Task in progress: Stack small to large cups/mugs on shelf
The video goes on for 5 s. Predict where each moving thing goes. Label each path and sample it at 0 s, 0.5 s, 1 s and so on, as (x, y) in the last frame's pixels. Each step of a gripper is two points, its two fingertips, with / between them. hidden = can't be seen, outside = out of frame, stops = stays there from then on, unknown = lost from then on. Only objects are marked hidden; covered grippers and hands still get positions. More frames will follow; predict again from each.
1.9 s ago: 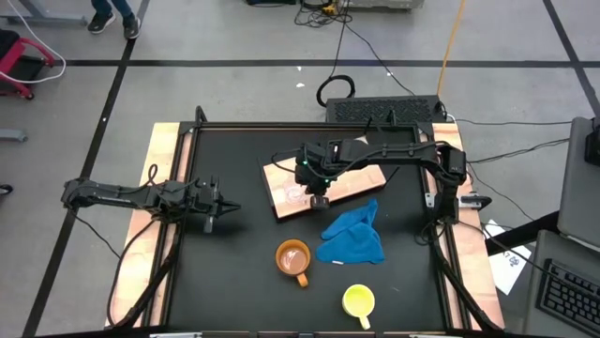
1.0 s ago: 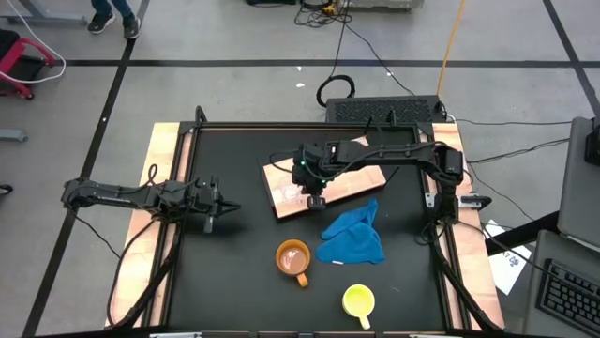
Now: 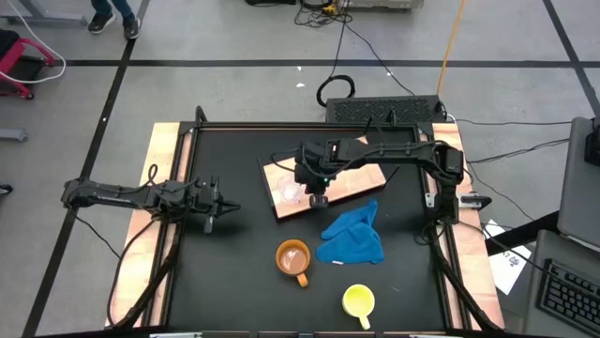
right gripper: (301, 176)/(304, 192) (303, 171)/(306, 185) (311, 174)/(313, 180) (341, 182)/(342, 184) (367, 186)/(367, 189) (370, 197)/(370, 199) (374, 200)/(374, 202) stops

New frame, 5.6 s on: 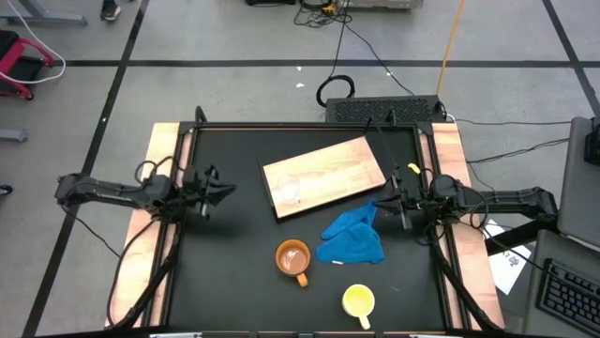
left gripper: (236, 186)/(236, 189) (265, 187)/(265, 198) (291, 191)/(291, 208) (308, 205)/(306, 223) (331, 227)/(326, 243) (342, 261)/(337, 277) (351, 267)/(346, 282) (352, 264)/(348, 280) (369, 247)/(366, 262) (362, 239)/(360, 253) (357, 249)/(354, 263)

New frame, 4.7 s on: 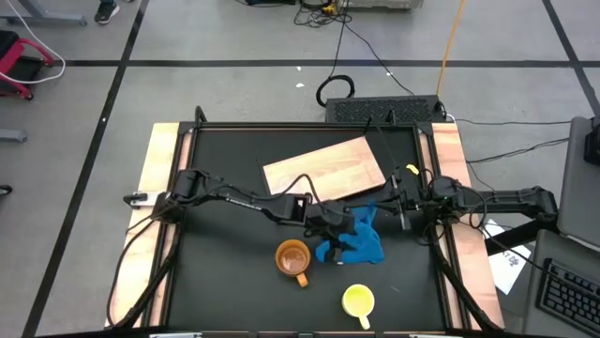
left gripper: (359, 236)/(357, 250) (355, 258)/(352, 272) (357, 267)/(353, 281) (354, 262)/(350, 276) (344, 254)/(340, 268) (317, 244)/(314, 257) (296, 232)/(294, 241) (278, 225)/(277, 230) (263, 225)/(263, 227) (259, 218)/(259, 219) (259, 216)/(259, 218)
right gripper: (370, 204)/(370, 206) (370, 204)/(370, 206) (370, 205)/(370, 206) (370, 205)/(370, 207) (370, 205)/(370, 207) (370, 205)/(370, 207) (370, 205)/(370, 207) (371, 206)/(371, 208) (374, 208)/(374, 211) (373, 210)/(374, 213) (378, 222)/(379, 224)

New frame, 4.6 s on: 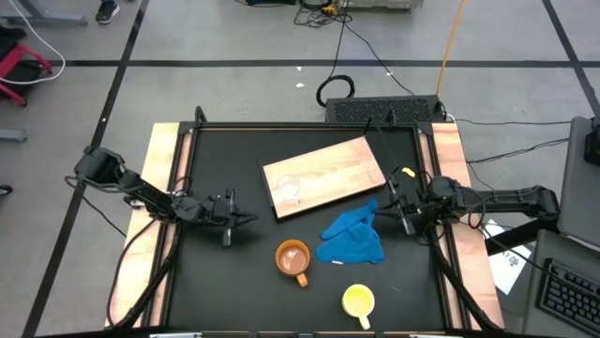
right gripper: (373, 210)/(374, 213) (380, 224)/(381, 227) (378, 241)/(380, 245) (374, 263)/(377, 267) (365, 277)/(372, 284) (358, 279)/(367, 289) (354, 281)/(364, 291) (352, 283)/(362, 294) (350, 286)/(360, 297) (348, 290)/(359, 301) (350, 291)/(359, 302)

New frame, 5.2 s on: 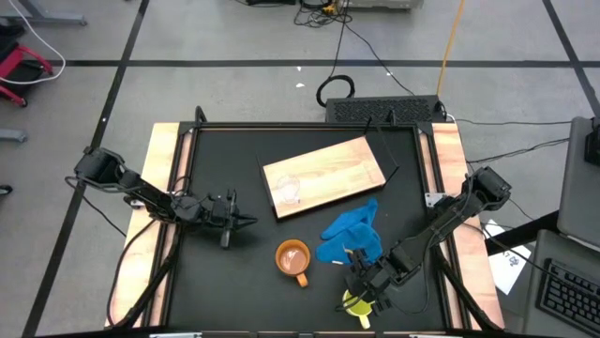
yellow mug: (358, 303) (362, 305) (358, 298) (362, 285) (366, 274) (362, 265) (358, 256) (353, 242) (346, 223) (343, 206) (336, 195)
right gripper: (352, 292)/(359, 301) (356, 296)/(359, 300) (354, 285)/(357, 288) (358, 268)/(361, 271) (360, 254)/(363, 258) (358, 244)/(361, 248) (357, 235)/(359, 239) (352, 222)/(354, 226) (345, 204)/(347, 208) (339, 187)/(341, 191) (330, 178)/(332, 181)

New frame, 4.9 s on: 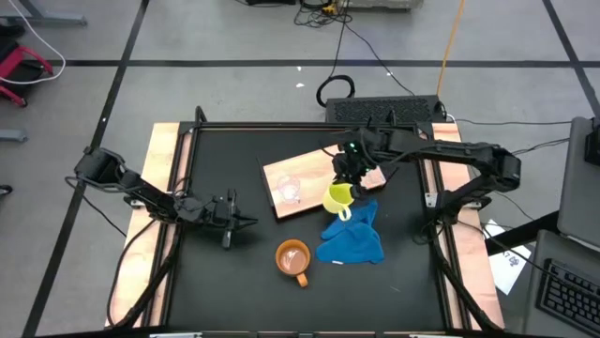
yellow mug: (338, 199) (331, 184) (328, 176) (328, 180) (324, 186) stops
right gripper: (333, 181)/(335, 185) (323, 168)/(326, 172) (322, 161)/(324, 165) (322, 165)/(324, 169) (317, 170)/(320, 174) (315, 172)/(318, 176) (314, 173)/(318, 177) (314, 172)/(318, 177) (315, 167)/(318, 174) (315, 162)/(319, 170) (325, 159)/(326, 167)

